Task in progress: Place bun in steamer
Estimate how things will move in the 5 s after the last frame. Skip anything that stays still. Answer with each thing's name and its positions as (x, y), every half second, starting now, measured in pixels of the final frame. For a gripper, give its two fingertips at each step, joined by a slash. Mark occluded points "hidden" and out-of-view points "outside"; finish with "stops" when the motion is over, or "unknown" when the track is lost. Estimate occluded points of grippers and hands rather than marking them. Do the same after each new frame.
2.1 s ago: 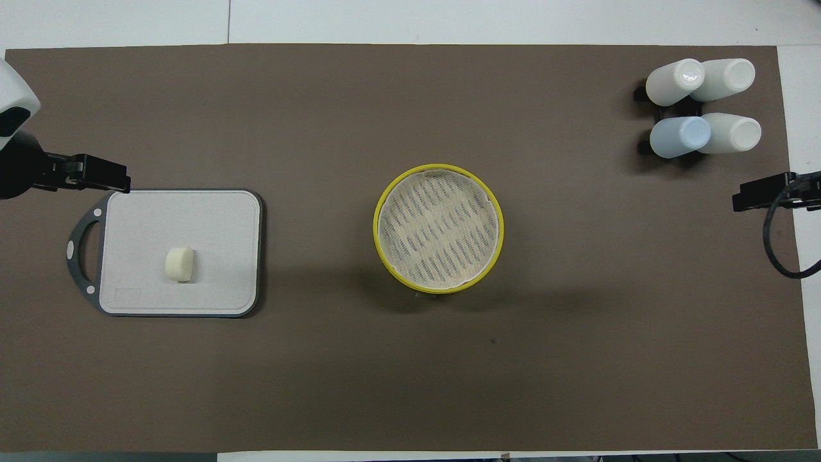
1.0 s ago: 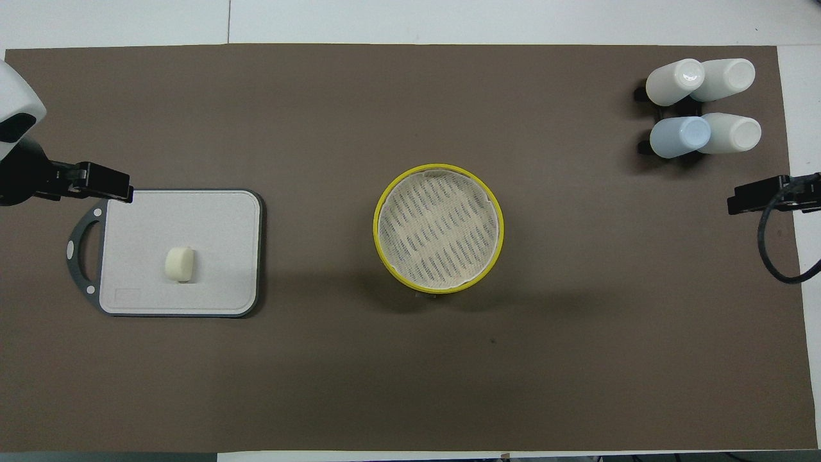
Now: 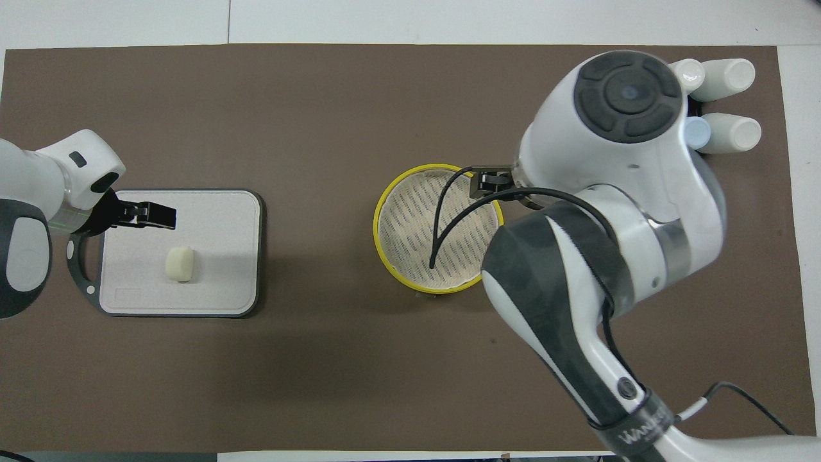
small white bun: (180, 264) (180, 264) (180, 264) (180, 264) (180, 264) (180, 264) (180, 263) (181, 239) (256, 221) (385, 214) (423, 226)
yellow-rimmed woven steamer lid: (439, 228) (439, 228) (439, 228) (439, 228) (439, 228) (440, 228) (446, 227) (570, 173) (673, 138) (717, 132) (720, 132)
robot's left gripper: (180, 236)/(128, 235) (190, 248)/(141, 247) (193, 258)/(146, 258) (197, 259)/(151, 259) (198, 260)/(154, 260) (196, 263)/(162, 263) (186, 261)/(169, 261) (169, 237)/(149, 238) (263, 210)/(242, 215) (389, 205)/(369, 213) (434, 203)/(411, 212)
robot's right gripper: (516, 201)/(457, 197) (454, 206)/(401, 198) (416, 205)/(363, 199) (419, 217)/(370, 214) (409, 225)/(365, 223) (380, 229)/(374, 229) (379, 219)/(373, 219) (490, 162)/(485, 161) (589, 125)/(583, 124) (651, 114)/(645, 113) (654, 121)/(648, 120)

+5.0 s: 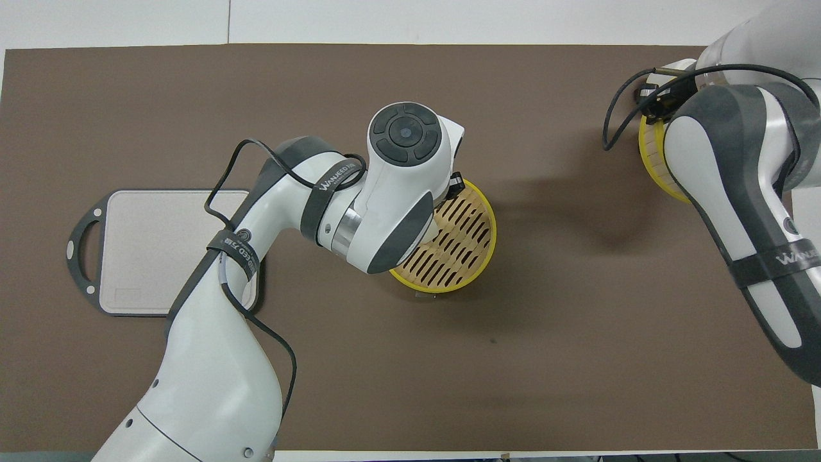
yellow-rimmed woven steamer lid: (720, 132) (726, 139) (726, 139) (698, 144) (608, 175) (497, 219) (471, 216) (447, 219) (436, 225) stops
robot's left gripper: (435, 206)/(412, 214) (437, 214)/(410, 223) (419, 192)/(375, 210) (341, 168)/(287, 189) (193, 138)/(128, 156) (154, 193)/(82, 200) (136, 209)/(64, 212) (130, 202)/(59, 206) (130, 198)/(59, 202) (125, 196)/(53, 199) (124, 196)/(51, 199)
robot's right gripper: (654, 122)/(648, 122) (661, 128)/(655, 128) (660, 128)/(655, 128) (625, 128)/(620, 127) (502, 162)/(497, 159) (437, 188)/(433, 186) (416, 181)/(411, 179) (394, 185)/(390, 183) (382, 195)/(377, 192) stops

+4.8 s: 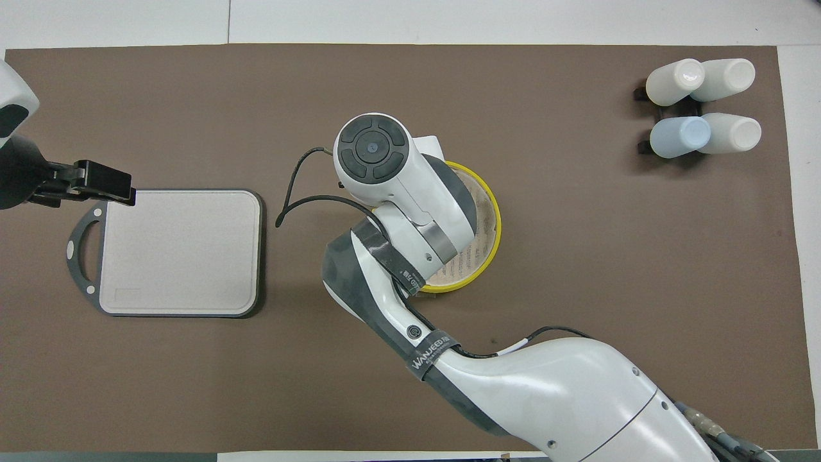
robot's right gripper: (384, 192)/(380, 190) (385, 192)/(381, 190) (384, 187)/(379, 184) (389, 188)/(385, 186) (385, 189)/(381, 187) (387, 192)/(383, 189) (385, 192)/(380, 189) (386, 197)/(382, 195) (400, 200)/(372, 186) (561, 132)/(501, 122) outside/(753, 131)

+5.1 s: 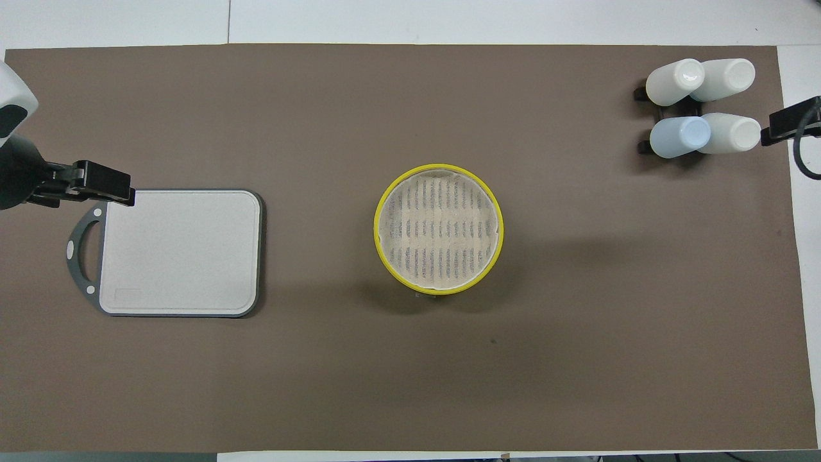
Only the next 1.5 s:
robot's right gripper: outside/(769, 139) (811, 162)/(748, 159) (772, 159)/(707, 158) (787, 159)/(720, 159)

